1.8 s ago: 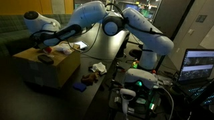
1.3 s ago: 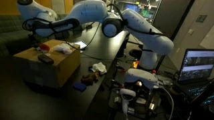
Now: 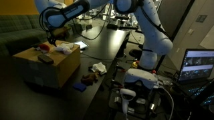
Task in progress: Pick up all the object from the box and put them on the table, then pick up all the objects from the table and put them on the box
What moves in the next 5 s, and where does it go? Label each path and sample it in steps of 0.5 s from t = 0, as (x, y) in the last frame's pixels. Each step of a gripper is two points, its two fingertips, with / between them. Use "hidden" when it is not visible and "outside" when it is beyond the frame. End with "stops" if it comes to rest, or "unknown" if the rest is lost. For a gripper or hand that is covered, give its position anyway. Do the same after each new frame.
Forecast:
white plush toy: (63, 49) (63, 49) (65, 48) (67, 48) (74, 58) (81, 70) (89, 83) (93, 89) stops
gripper: (64, 41)/(56, 46) (70, 49)/(62, 52) (70, 55)/(65, 57) (69, 55)/(68, 56) (73, 53)/(73, 54) (81, 54)/(80, 54) (87, 58)/(87, 59) (87, 65)/(86, 66) (90, 67)/(86, 71) (93, 70)/(88, 75) (93, 73)/(87, 77)

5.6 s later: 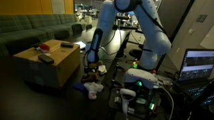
brown plush toy: (90, 79) (90, 79) (90, 79) (89, 79) (89, 79) (89, 79) (89, 78) (89, 77) (88, 71) (86, 62) (81, 51)
gripper: (95, 73)/(88, 75) (97, 75)/(90, 78) (97, 76)/(90, 78) (97, 75)/(89, 76) (95, 73)/(87, 75) (95, 76)/(87, 77) (94, 77)/(89, 78) (92, 75)/(90, 75) (91, 70)/(90, 70) (89, 63)/(88, 63) (86, 49)/(85, 49)

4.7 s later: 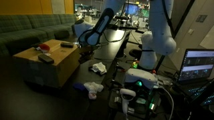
brown plush toy: (86, 58) (77, 46) (64, 44) (55, 48) stops
gripper: (88, 57)/(87, 57) (81, 43)/(80, 43) (68, 41)/(66, 41) (59, 46)/(58, 47) (58, 48)/(55, 49) (59, 43)/(50, 45) (62, 39)/(53, 42) (65, 39)/(58, 43) (69, 41)/(63, 45) (70, 42)/(65, 46) (73, 43)/(68, 47)

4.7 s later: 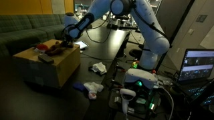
black rectangular block: (67, 45) (67, 45) (68, 45) (68, 45) (72, 44) (77, 44) (83, 49) (84, 57) (82, 62) (80, 67) (79, 77)
gripper: (71, 43)/(67, 47) (73, 43)/(68, 47) (72, 44)/(69, 47) (72, 44)/(70, 47) (76, 43)/(73, 46) (81, 43)/(78, 46) (87, 46)/(84, 50) (89, 55)/(86, 60) (87, 61)/(84, 65) (84, 65)/(81, 68) (84, 66)/(81, 70)

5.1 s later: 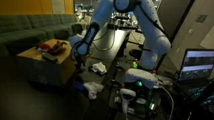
gripper: (84, 66)/(81, 70) (84, 65)/(79, 70) (82, 69)/(77, 75) (80, 76)/(75, 82) (80, 80)/(75, 86) (81, 82)/(77, 88) (81, 83)/(77, 90) (81, 83)/(77, 90) (80, 83)/(76, 89) stops

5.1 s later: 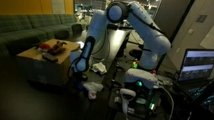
blue sponge: (79, 86) (79, 86) (79, 86) (79, 86) (77, 79) (75, 71) (80, 59) (80, 48) (76, 44) (73, 43) (70, 43)
gripper: (80, 82)/(77, 88) (81, 83)/(78, 89) (81, 83)/(78, 89) (80, 84)/(78, 88) (77, 82)/(77, 83) (75, 74)/(75, 75) (81, 61)/(80, 62) (81, 48)/(81, 49) (77, 45)/(77, 46) (74, 45)/(74, 46) (72, 44)/(72, 45)

